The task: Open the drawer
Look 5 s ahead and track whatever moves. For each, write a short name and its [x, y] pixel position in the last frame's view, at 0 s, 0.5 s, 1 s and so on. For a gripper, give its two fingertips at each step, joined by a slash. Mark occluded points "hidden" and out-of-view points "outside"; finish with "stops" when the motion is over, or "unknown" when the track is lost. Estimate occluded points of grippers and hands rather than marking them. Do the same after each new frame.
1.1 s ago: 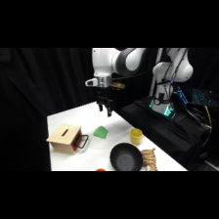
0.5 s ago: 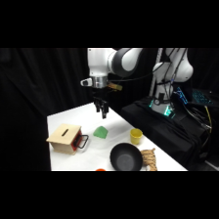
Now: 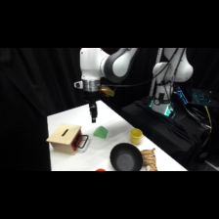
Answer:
wooden drawer with red front: [70, 140] [70, 140] [70, 140] [70, 140] [70, 140] [70, 140] [72, 140] [77, 140] [84, 140] [90, 141] [90, 141]
green block: [101, 132] [101, 132] [101, 132] [101, 132] [101, 132] [101, 132] [101, 132] [102, 132] [104, 130] [106, 128] [106, 128]
gripper: [92, 114]/[94, 122] [89, 120]/[88, 128] [86, 124]/[83, 133] [85, 127]/[82, 135] [86, 129]/[82, 138] [85, 132]/[81, 142] [87, 133]/[84, 143] [94, 133]/[93, 144] [102, 134]/[102, 144] [104, 133]/[105, 143] [104, 129]/[106, 139]

